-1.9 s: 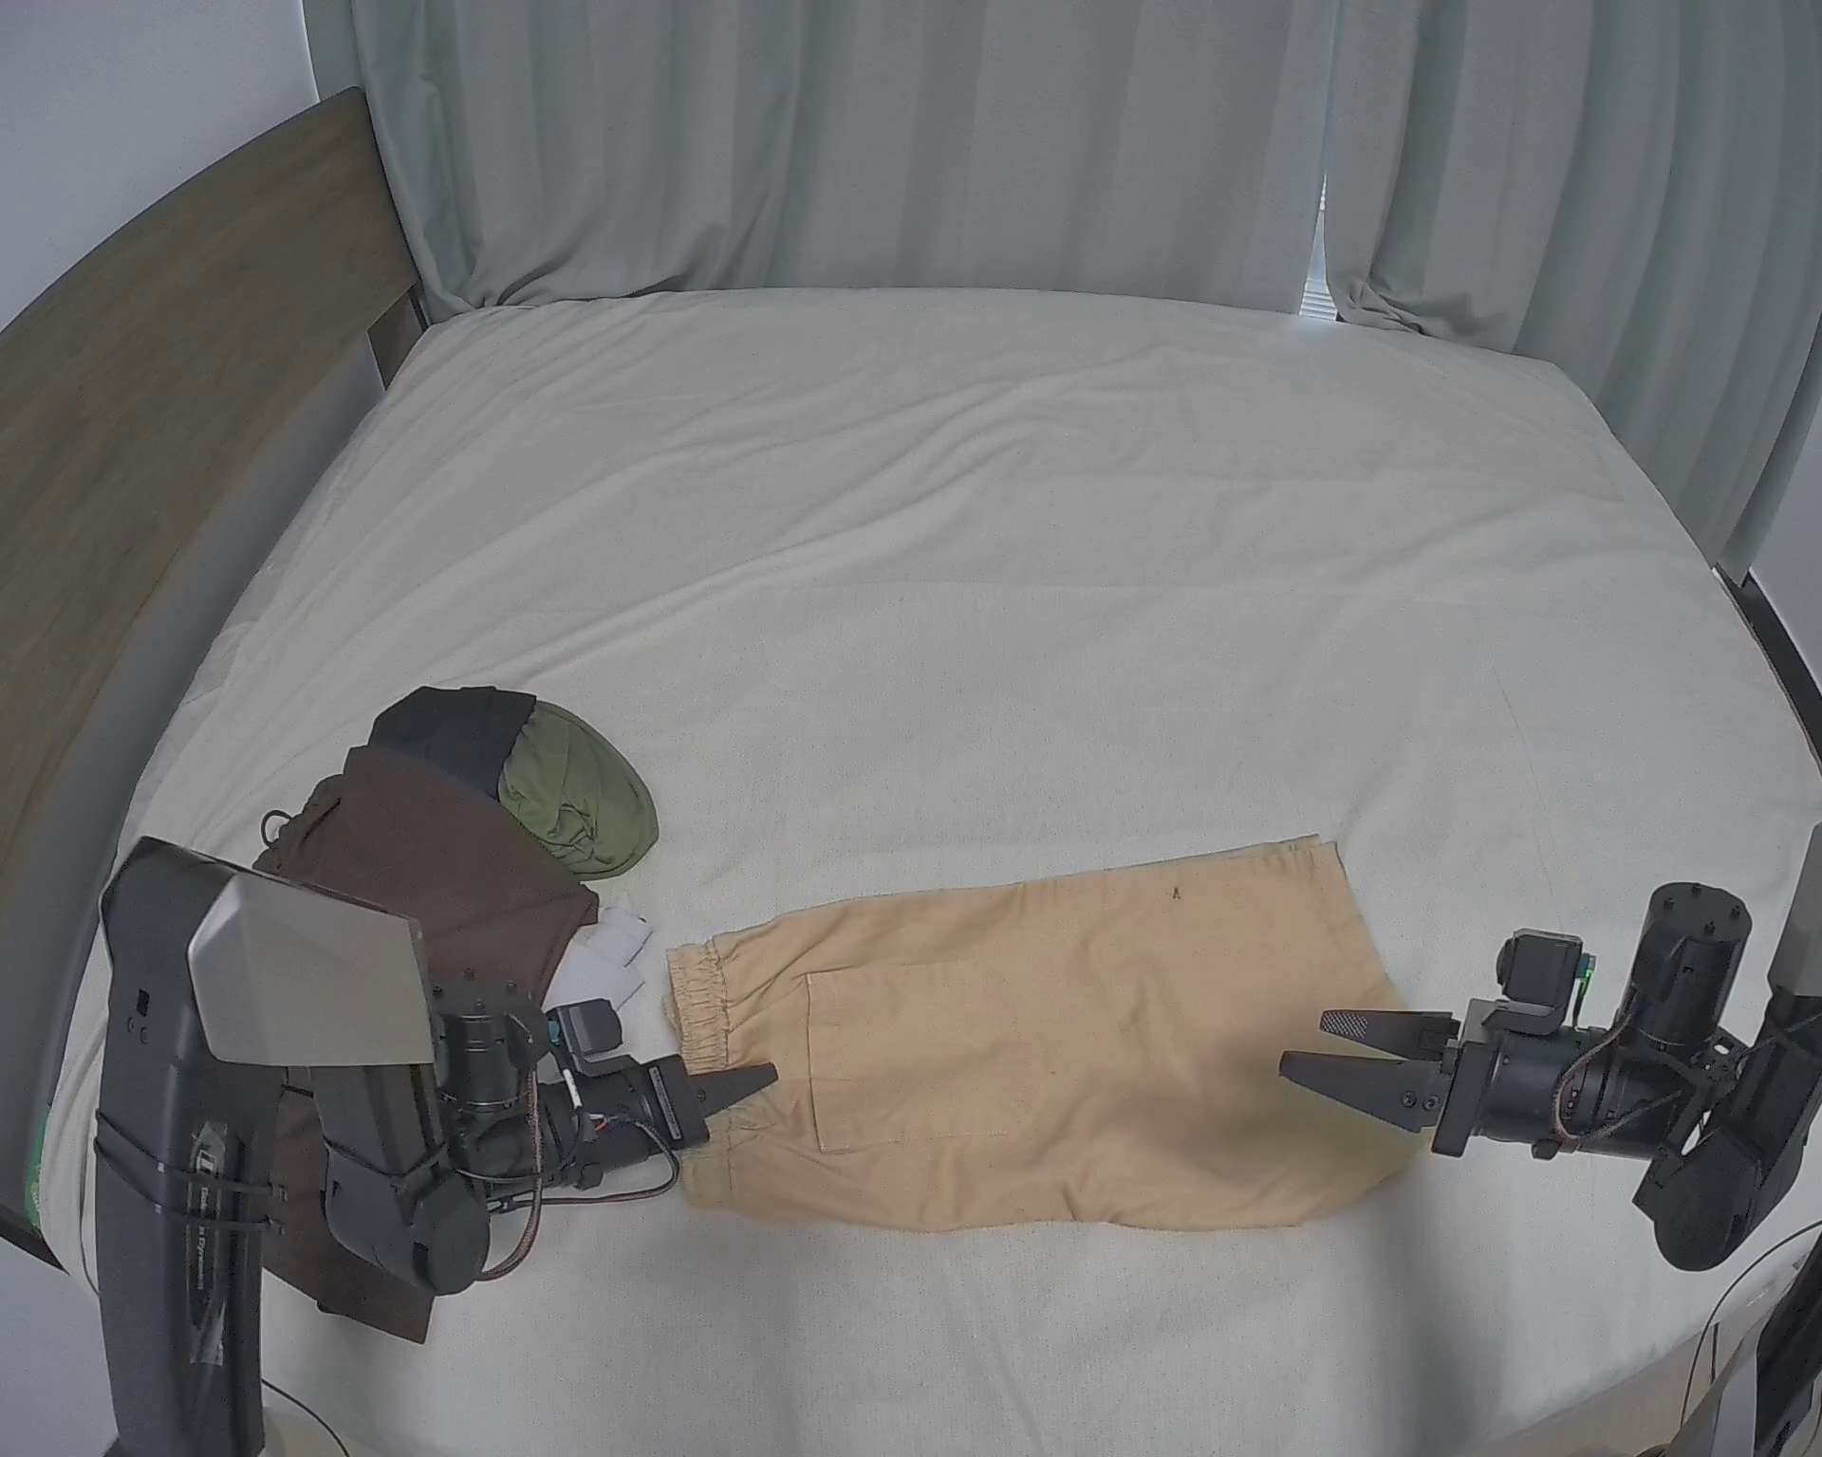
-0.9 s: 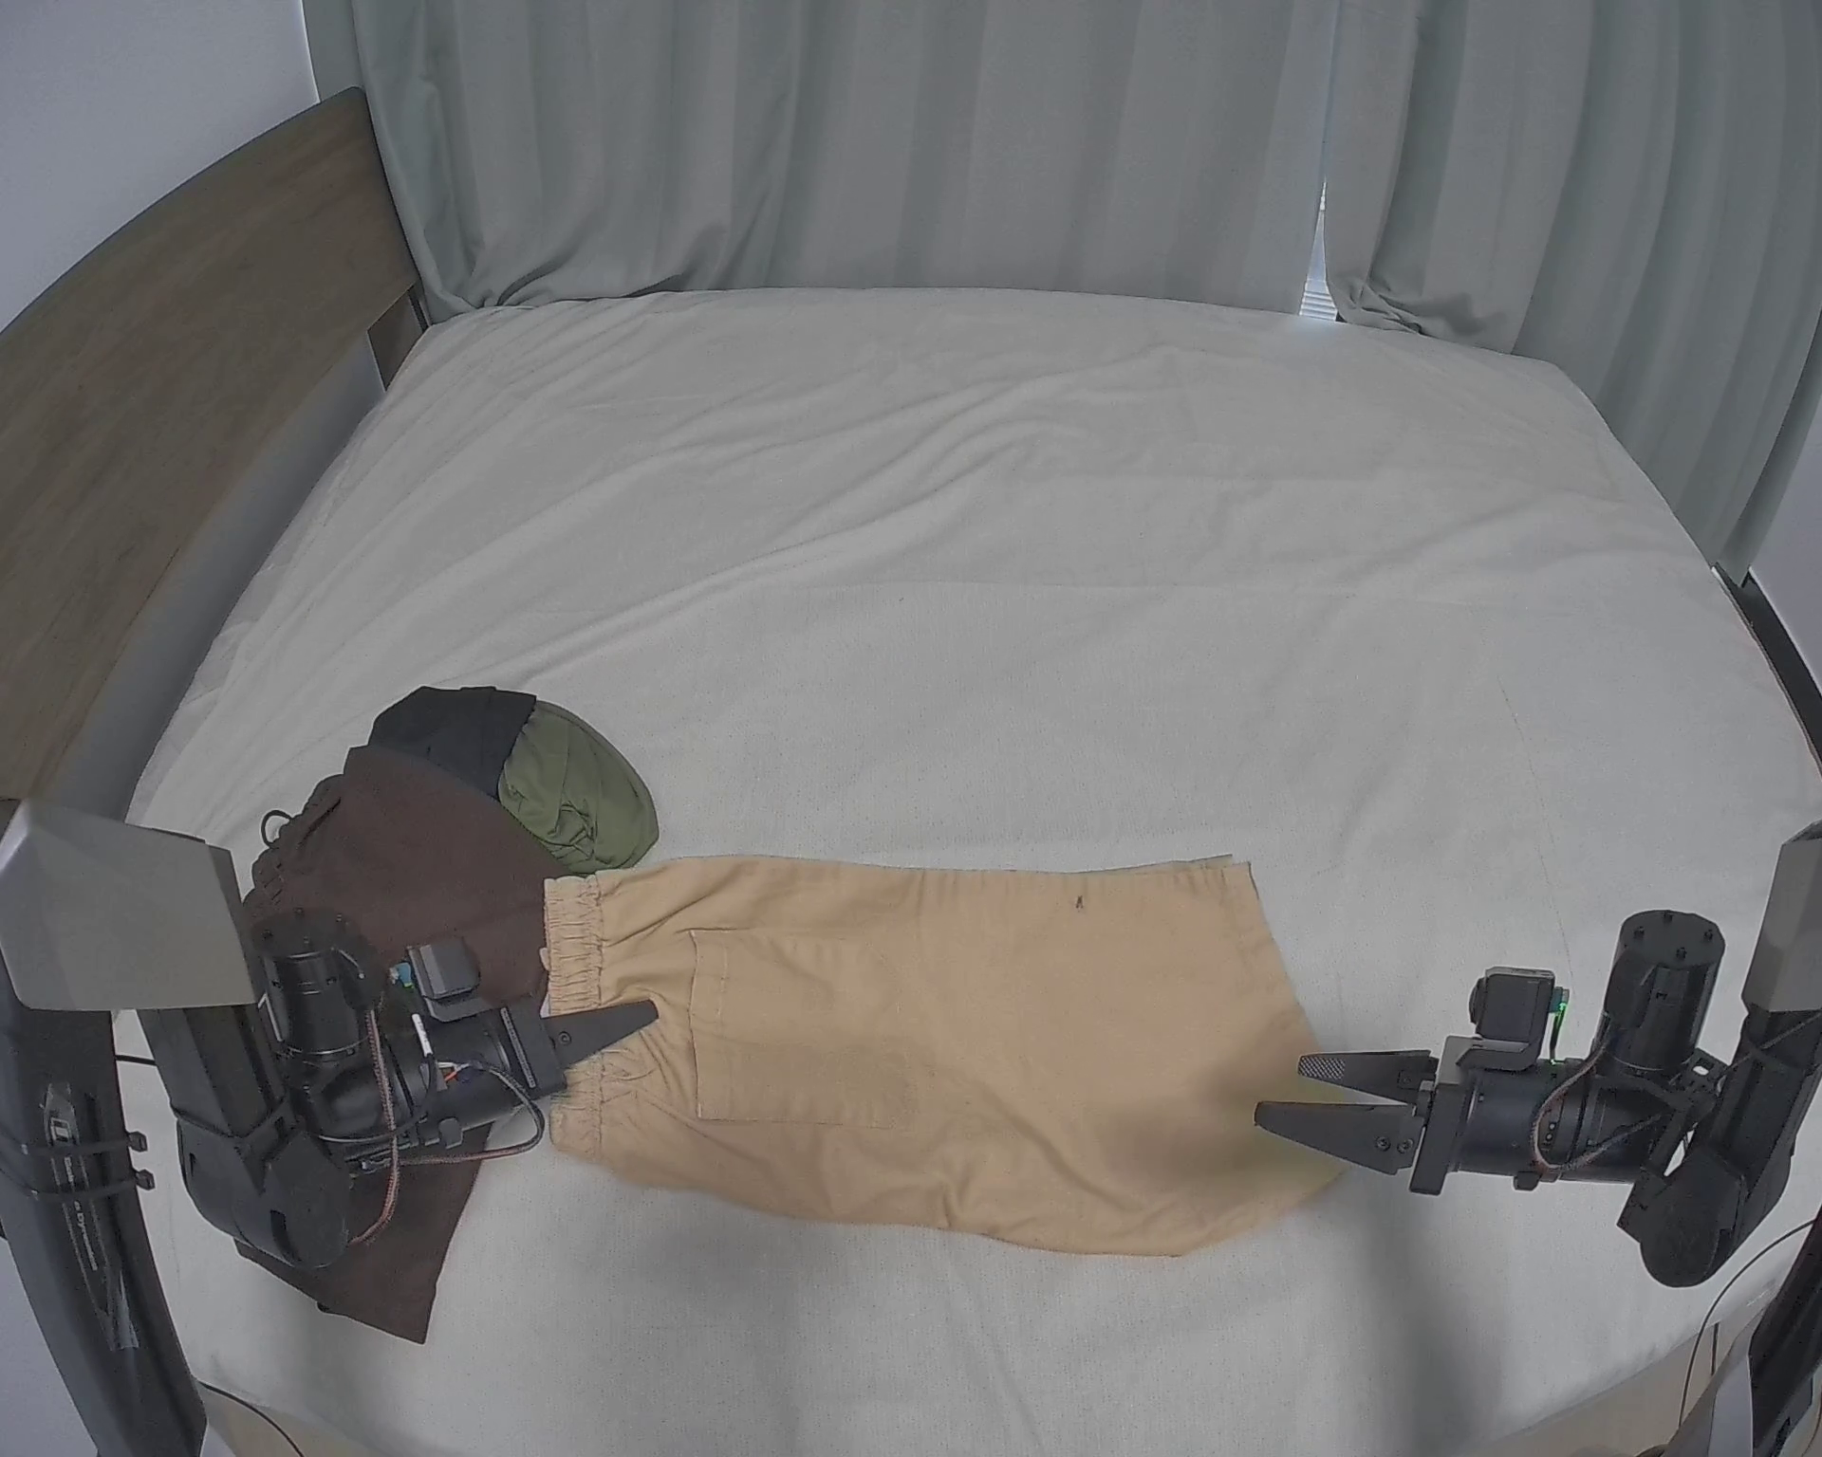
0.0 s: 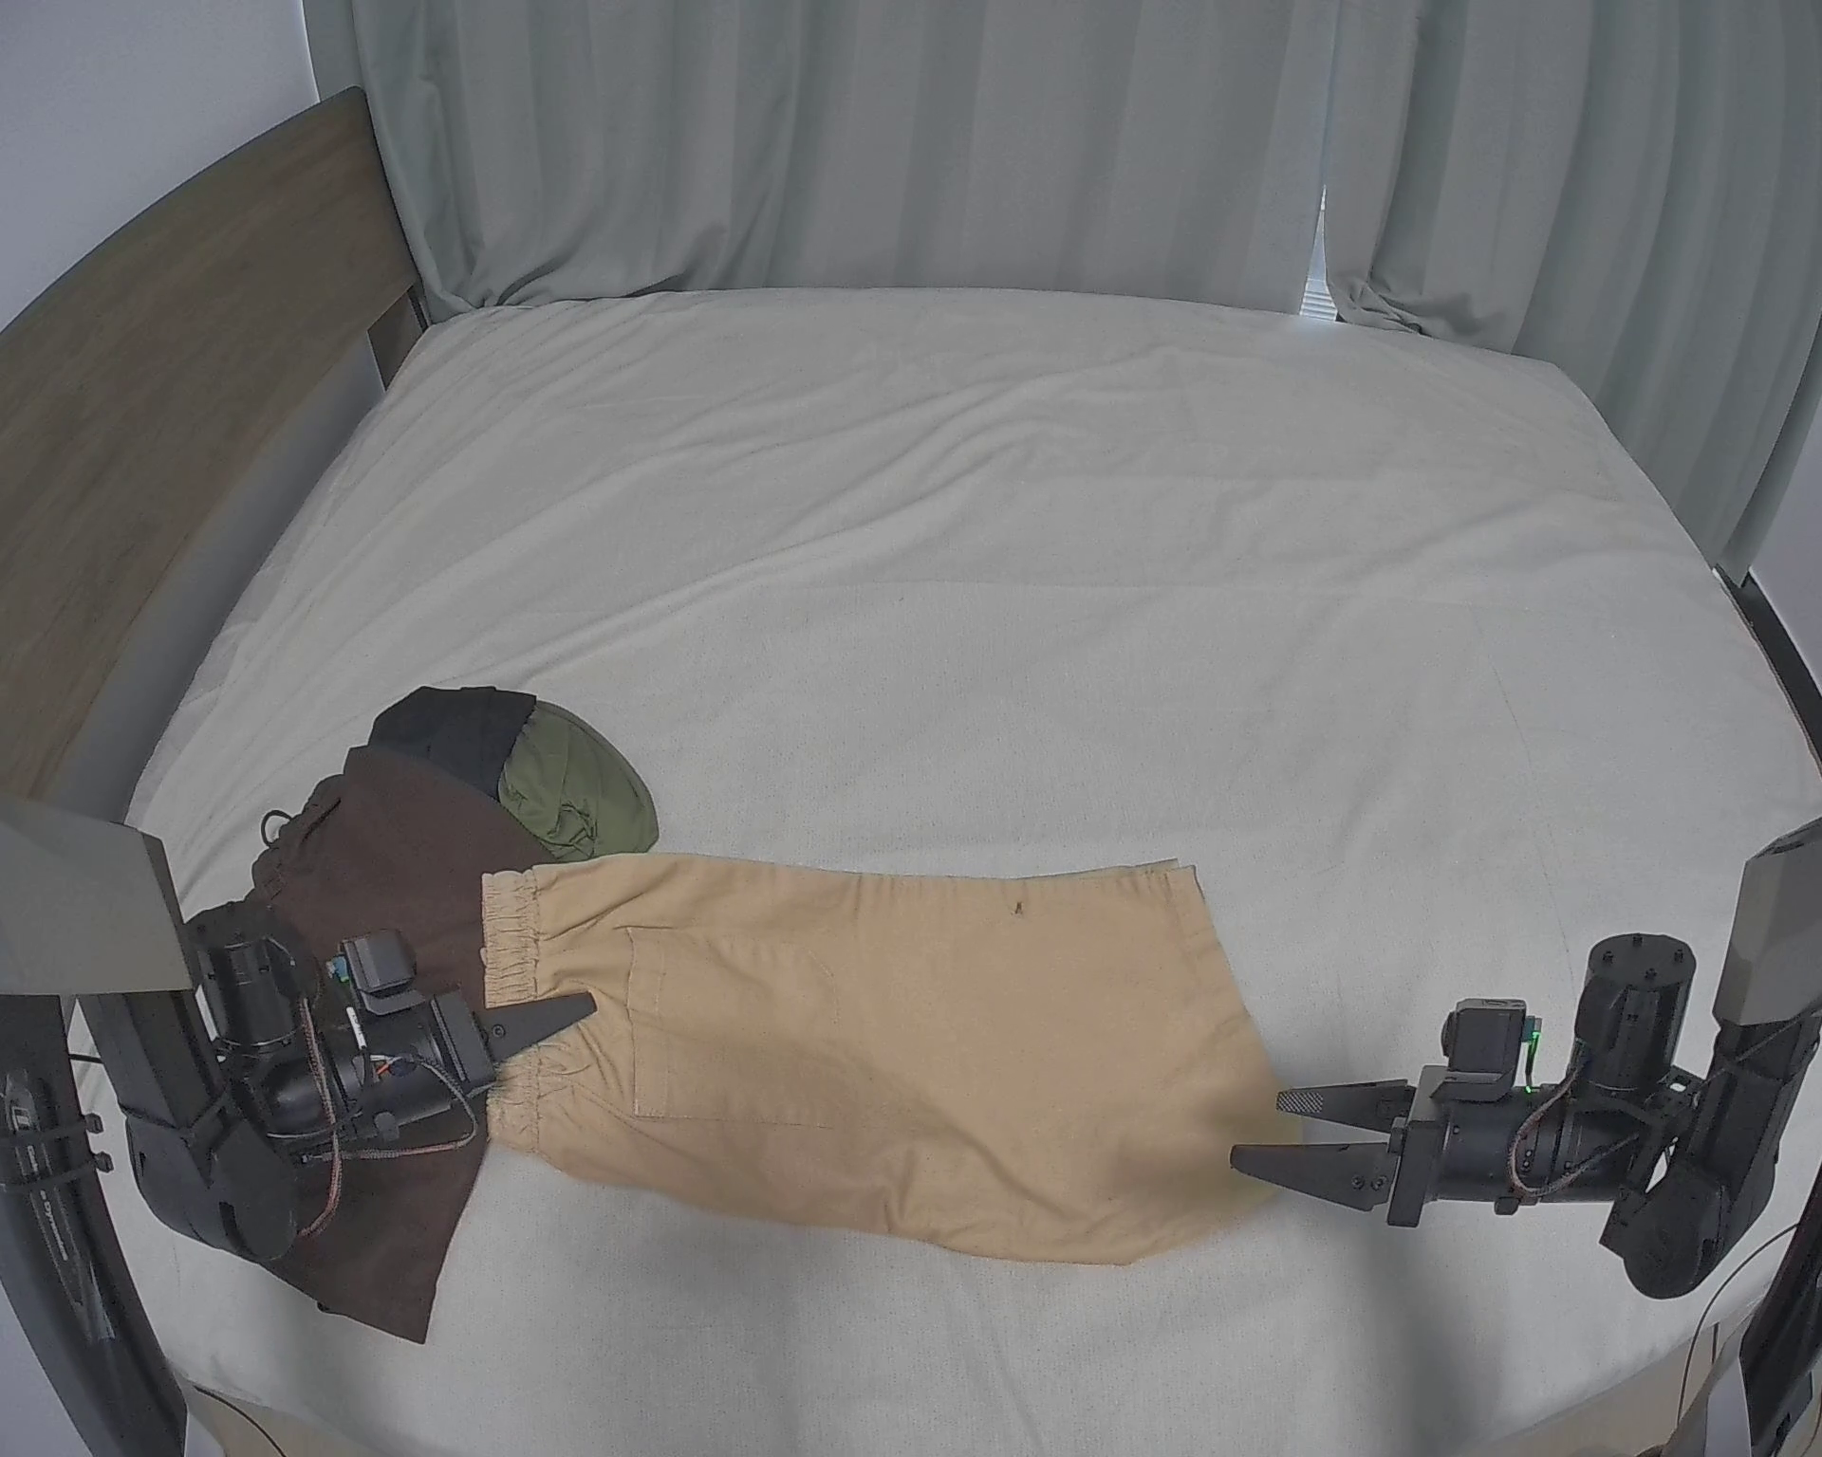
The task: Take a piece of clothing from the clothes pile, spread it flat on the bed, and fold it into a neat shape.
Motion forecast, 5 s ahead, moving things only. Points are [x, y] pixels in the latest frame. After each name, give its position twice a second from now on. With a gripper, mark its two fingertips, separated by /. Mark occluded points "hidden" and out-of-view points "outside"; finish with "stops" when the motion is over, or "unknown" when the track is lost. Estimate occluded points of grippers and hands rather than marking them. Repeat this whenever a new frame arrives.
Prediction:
tan shorts: [888, 1056] [914, 1051] [939, 1046] [969, 1040] [1001, 1035] [1024, 1033] [1048, 1038] [1063, 1048] [1070, 1057] stops
robot's left gripper: [580, 1003]/[586, 999] [630, 989]/[637, 986] [693, 961]/[701, 958] [761, 943]/[770, 940] [846, 922]/[856, 918] [890, 931]/[900, 928] [949, 945]/[959, 940] [1028, 957]/[1038, 953] [1067, 989]/[1078, 985] [1098, 1015]/[1109, 1011] [1078, 1003]/[1137, 983]
robot's right gripper: [1237, 1147]/[1285, 1092] [1232, 1151]/[1279, 1095] [1234, 1145]/[1281, 1087] [1242, 1129]/[1288, 1073] [1261, 1096]/[1308, 1045] [1272, 1073]/[1320, 1027] [1282, 1046]/[1329, 1004] [1295, 1028]/[1342, 990] [1300, 1017]/[1347, 981] stops

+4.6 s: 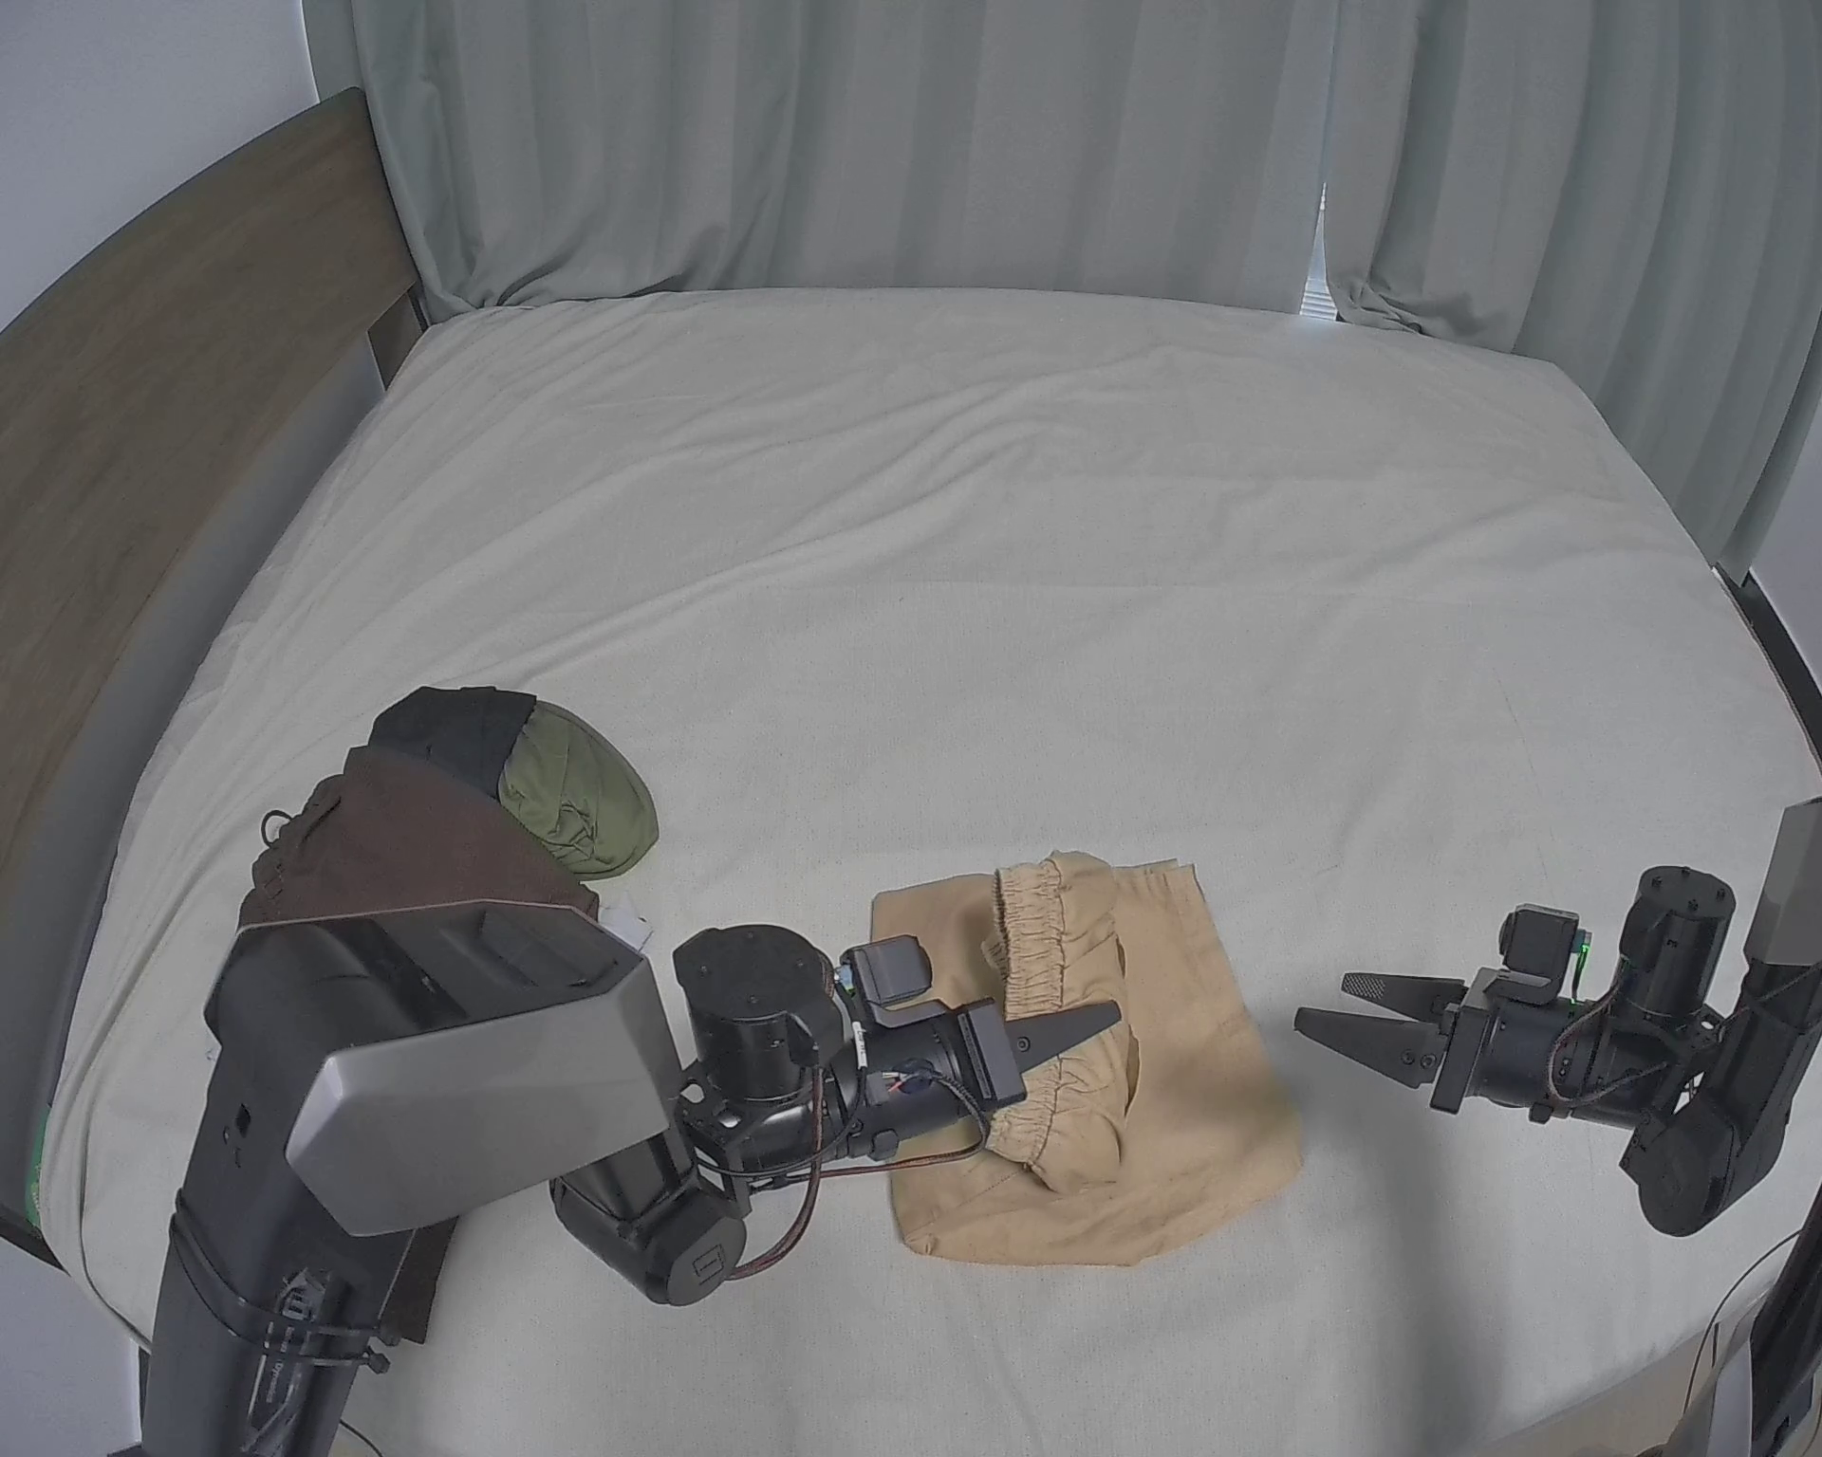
robot's left gripper: [1100, 1012]/[1111, 1008] [1067, 1004]/[1142, 979] [1012, 979]/[1093, 955] [879, 948]/[958, 933] [673, 951]/[744, 963] [545, 910]/[625, 987] [537, 931]/[608, 1051] [533, 953]/[603, 1074] [537, 959]/[607, 1081] stops
robot's right gripper: [1303, 1010]/[1350, 974] [1302, 1012]/[1350, 975] [1295, 1024]/[1343, 986] [1272, 1055]/[1321, 1012] [1253, 1088]/[1302, 1040] [1250, 1095]/[1299, 1048] [1249, 1102]/[1305, 1063] [1244, 1133]/[1307, 1106] [1239, 1151]/[1303, 1133] [1215, 1156]/[1278, 1141] [1174, 1156]/[1237, 1140]

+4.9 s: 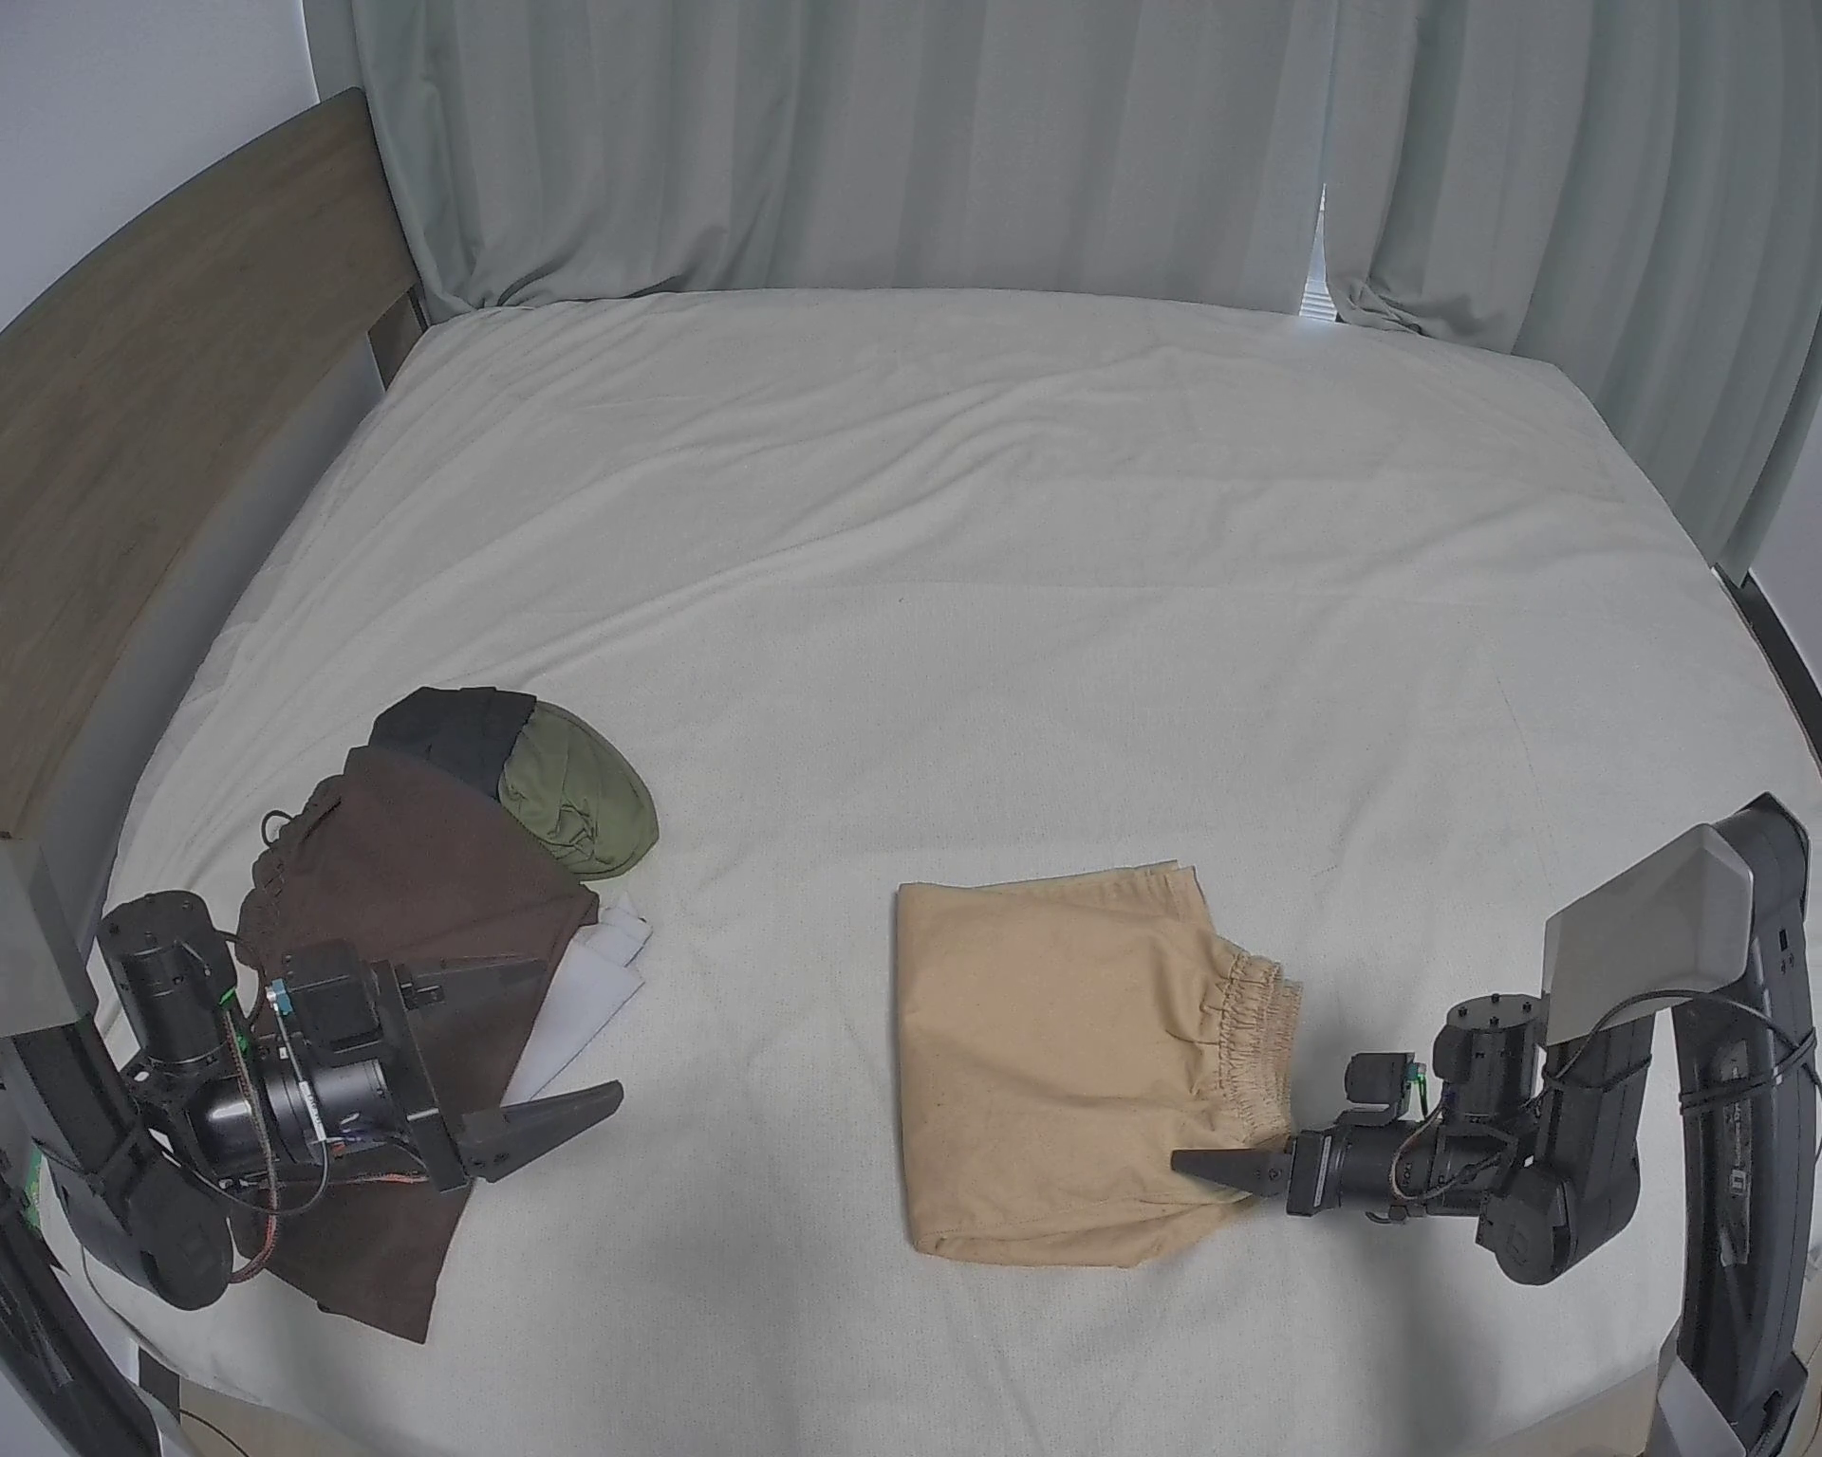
tan shorts: [1082, 1064] [1082, 1063] [1082, 1062] [1080, 1060] [1072, 1061] [1065, 1063] [1063, 1012] [1050, 899] [1027, 798] [1010, 717] [995, 680]
robot's left gripper: [543, 963]/[613, 1089] [542, 965]/[612, 1090] [543, 965]/[613, 1091] [543, 967]/[613, 1093] [541, 971]/[611, 1097] [543, 986]/[613, 1112] [551, 991]/[621, 1118] [553, 993]/[623, 1120] [561, 998]/[630, 1126] stops
robot's right gripper: [1180, 1155]/[1243, 1141] [1182, 1157]/[1219, 1147] [1195, 1155]/[1205, 1153] [1188, 1147]/[1198, 1144] [1160, 1123]/[1168, 1117] [1153, 1093]/[1159, 1085] [1157, 989]/[1161, 981] [1150, 816]/[1151, 813] [1135, 675]/[1135, 677] [1095, 650]/[1097, 652] [1068, 611]/[1070, 615]

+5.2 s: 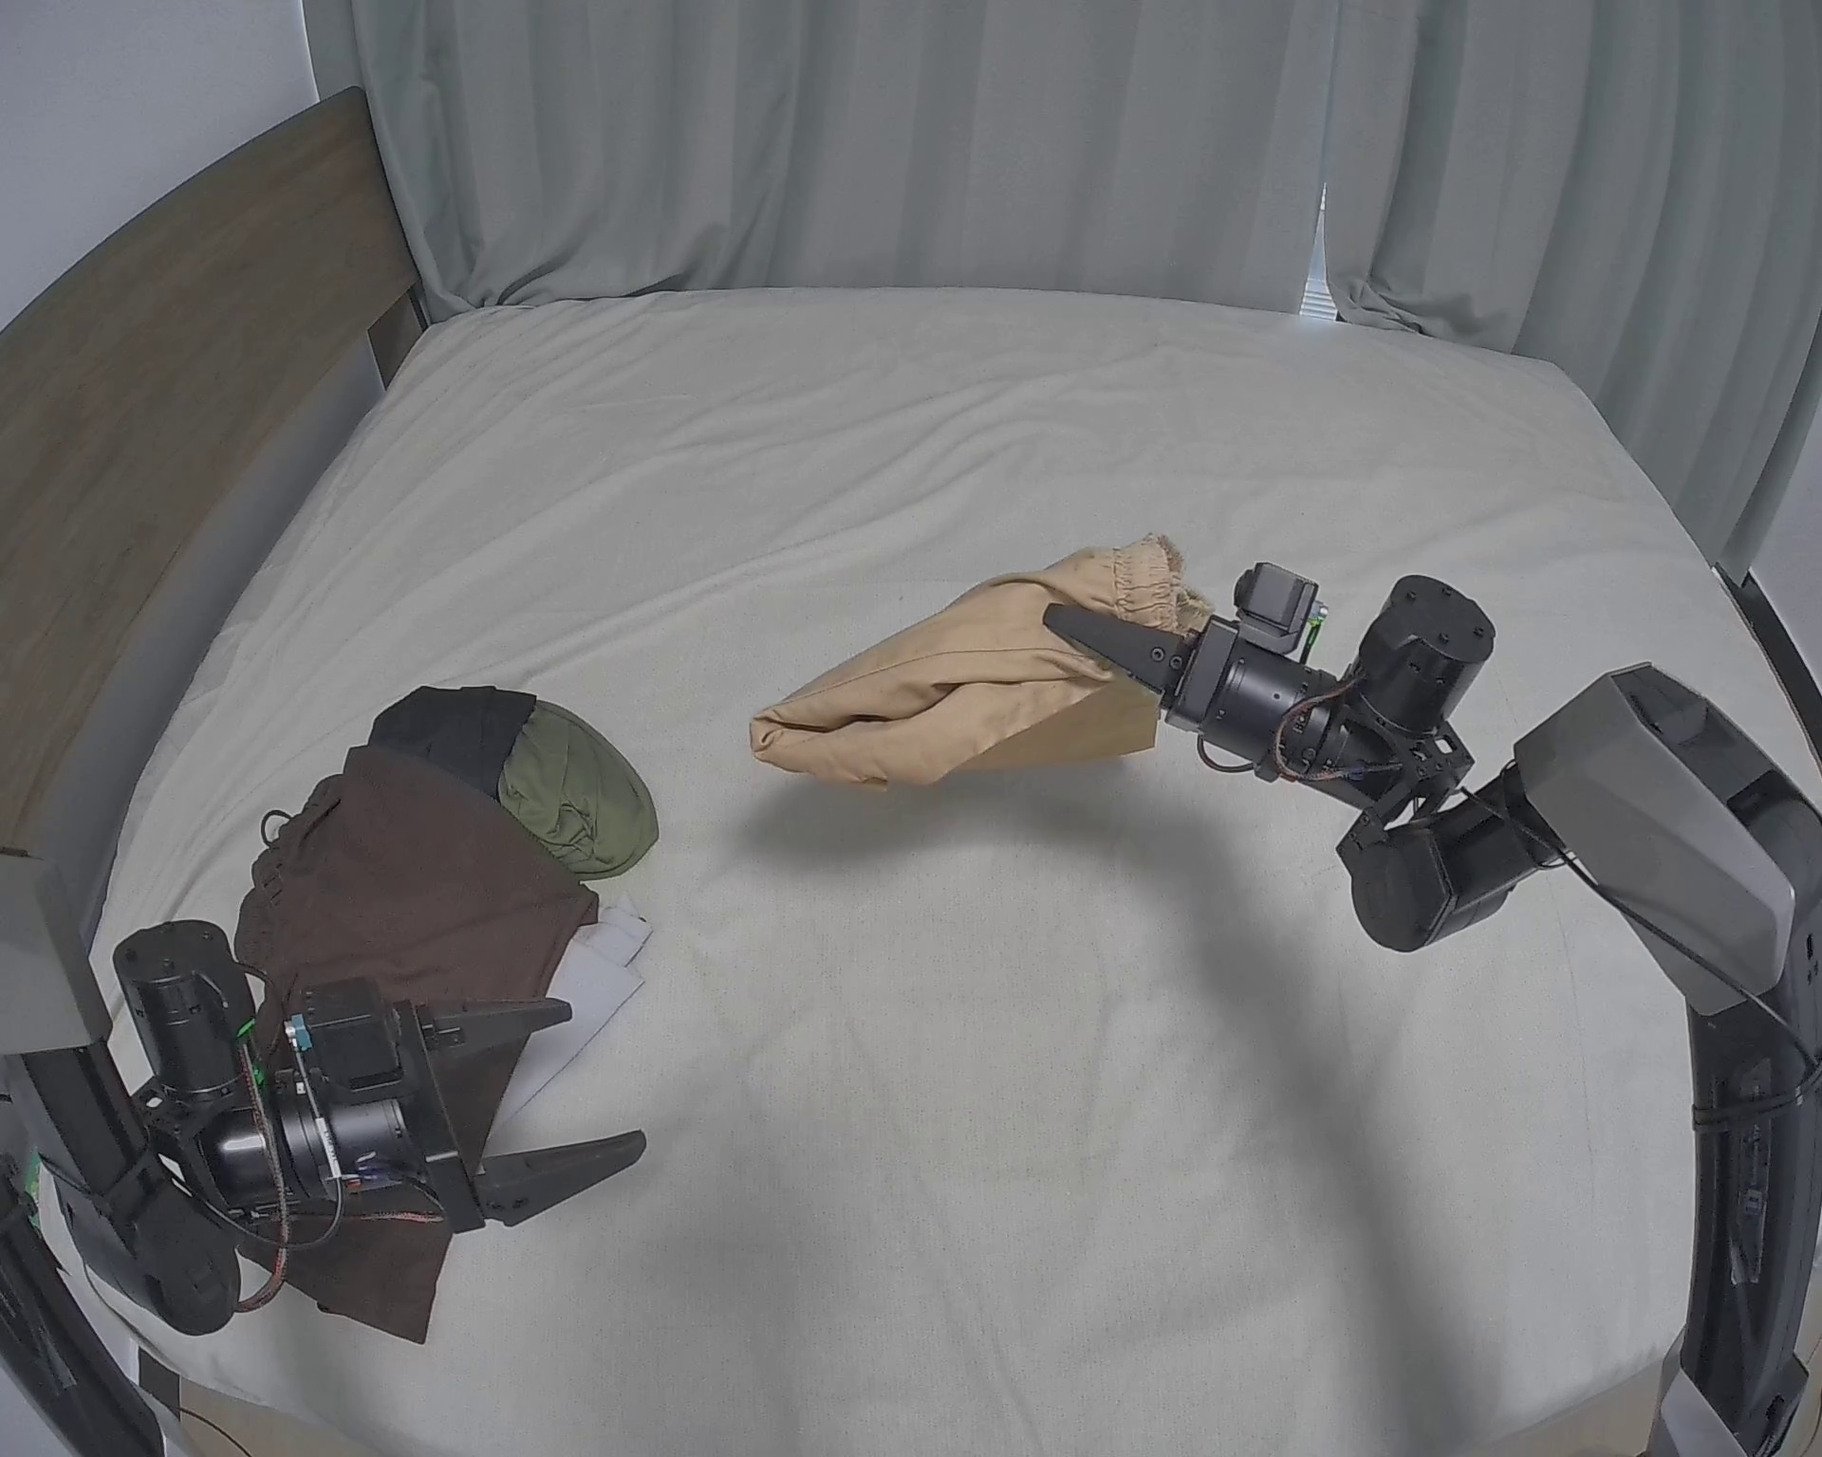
tan shorts: [985, 674] [1002, 674] [985, 811] [979, 862] [983, 868] [986, 877] [990, 893] stops
robot's right gripper: [1054, 608]/[1057, 612] [1065, 610]/[1068, 614] [1060, 778]/[1064, 780] [1057, 900]/[1062, 901] [1055, 936]/[1061, 936] [1043, 958]/[1086, 958] [1017, 1071]/[1068, 1047] [983, 961]/[1026, 938] [1043, 842]/[1082, 840] [1059, 895]/[1100, 897] [1065, 916]/[1107, 919]

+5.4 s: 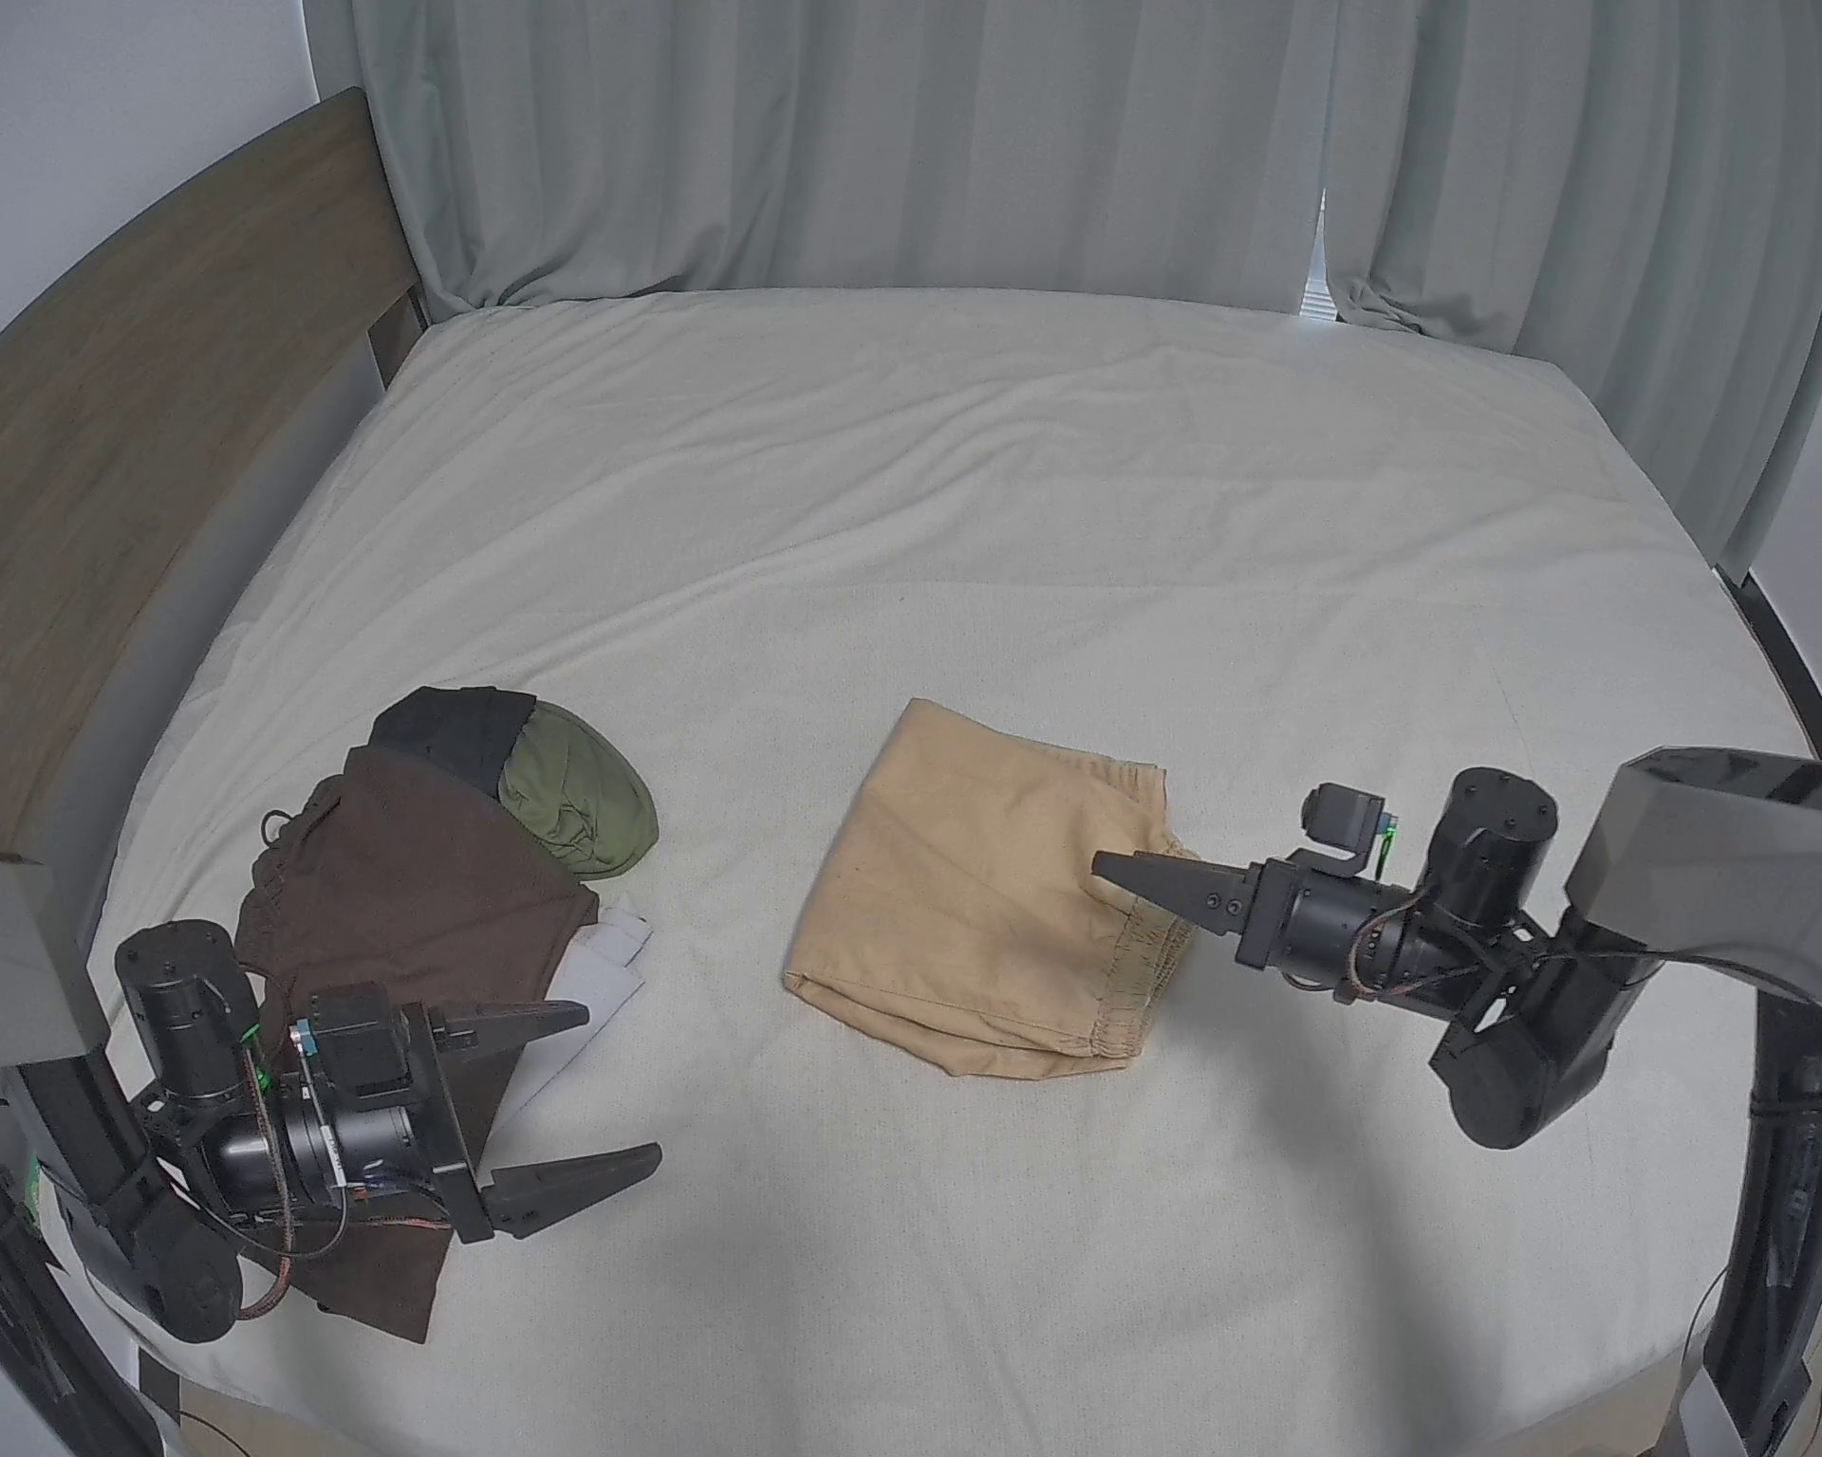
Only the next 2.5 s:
robot's left gripper: [584, 1012]/[651, 1150] [629, 1056]/[690, 1215] [767, 1208]/outside [576, 1141]/outside [302, 1204]/outside [214, 1273]/[343, 1442]
robot's right gripper: [1099, 855]/[1138, 854] [1253, 870]/[1293, 825] [1432, 843]/[1498, 788] [1671, 881]/[1715, 795] [1723, 1166]/[1777, 1038] [1744, 1178]/outside

